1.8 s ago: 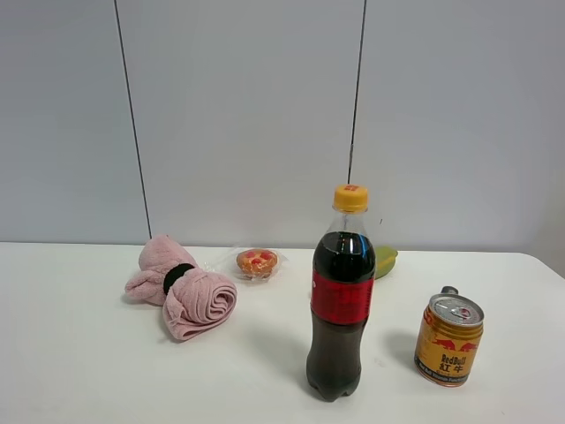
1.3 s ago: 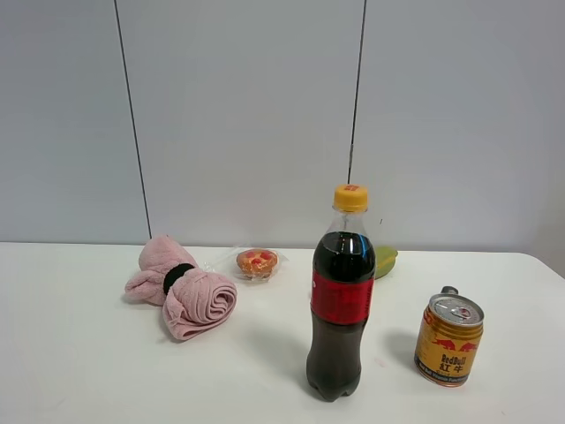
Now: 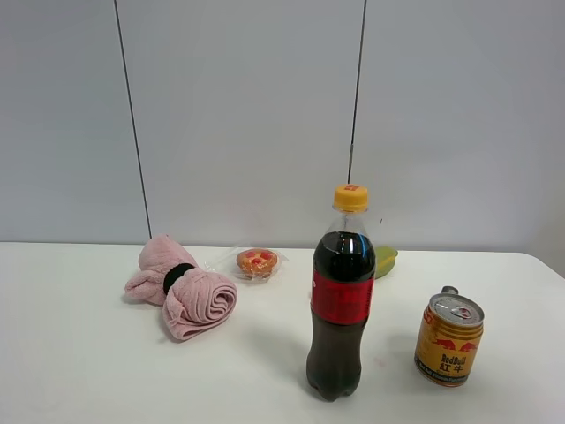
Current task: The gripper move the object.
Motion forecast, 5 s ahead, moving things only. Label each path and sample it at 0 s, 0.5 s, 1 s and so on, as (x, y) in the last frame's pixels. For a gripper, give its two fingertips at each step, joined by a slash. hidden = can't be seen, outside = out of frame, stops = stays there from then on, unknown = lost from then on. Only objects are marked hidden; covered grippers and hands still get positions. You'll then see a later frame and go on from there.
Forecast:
black robot gripper: outside (550, 208)/(563, 196) (517, 224)/(563, 210) (514, 230)/(563, 215) (490, 237)/(550, 223) (461, 246)/(531, 232) (442, 274)/(508, 254) (422, 302)/(484, 276) (412, 328)/(471, 298) (416, 347)/(471, 318) (424, 349)/(469, 326)

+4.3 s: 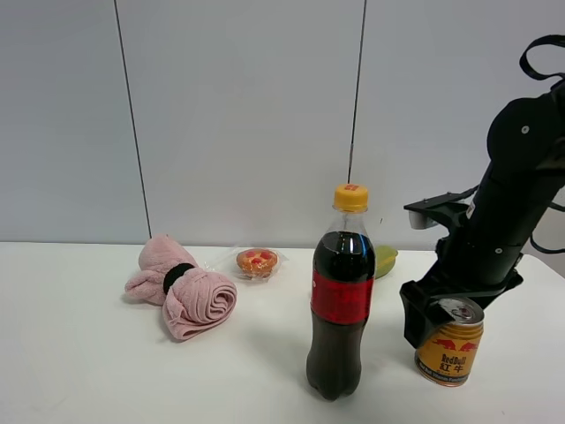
gold Red Bull can: (449, 340) (449, 340) (448, 342) (482, 330) (442, 291) (344, 229) (246, 168) (175, 191) (151, 265) (154, 310) (157, 338)
black robot gripper: (412, 344)/(471, 314) (420, 350)/(472, 324) (430, 347)/(463, 329) (464, 333)/(499, 313) (422, 291)/(463, 271) (321, 226)/(372, 207) (219, 161)/(281, 144) (151, 190)/(204, 167) (135, 275)/(171, 245) (141, 323)/(170, 291) (144, 356)/(172, 320)

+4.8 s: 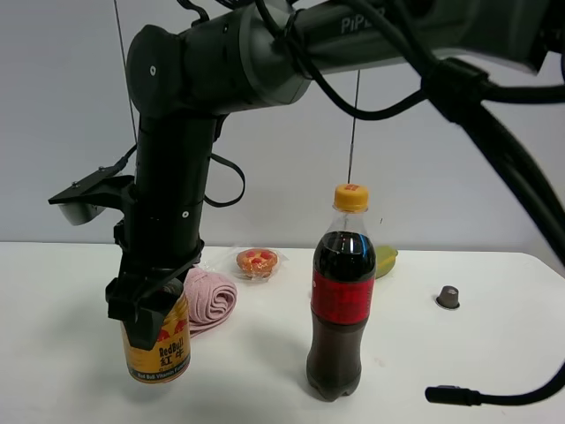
gold Red Bull can: (155, 332) (159, 344) (163, 355) (165, 360) stops
black robot gripper: (143, 348)/(170, 314) (146, 364)/(173, 327) (149, 380)/(176, 340) (134, 355)/(178, 302) (136, 236)/(199, 183) (210, 108)/(284, 75) (295, 67)/(365, 49) outside outside outside outside

